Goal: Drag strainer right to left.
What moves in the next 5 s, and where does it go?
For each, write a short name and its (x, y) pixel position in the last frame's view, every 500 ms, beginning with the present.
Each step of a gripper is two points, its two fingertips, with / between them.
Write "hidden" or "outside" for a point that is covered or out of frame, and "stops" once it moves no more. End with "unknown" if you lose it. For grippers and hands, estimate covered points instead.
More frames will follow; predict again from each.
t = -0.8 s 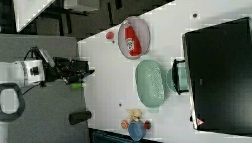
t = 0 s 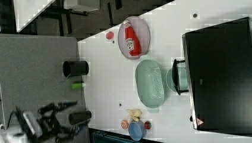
green oval strainer: (150, 84) (150, 84) (150, 84) (149, 84) (147, 83) (141, 85) (133, 88) (124, 90) (118, 89) (113, 88) (108, 87)
black robot gripper: (77, 103)/(87, 125) (114, 87)/(122, 106) (141, 75)/(146, 91) (146, 72)/(150, 88) (146, 75)/(149, 90) (140, 78)/(142, 93) (130, 81)/(132, 95) (121, 82)/(123, 96) (116, 81)/(117, 95) (111, 80)/(112, 93) (108, 80)/(108, 93)

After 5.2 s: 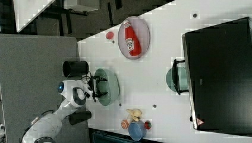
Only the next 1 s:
black robot gripper: (108, 80)/(108, 93) (101, 79)/(103, 91) (94, 77)/(97, 90)

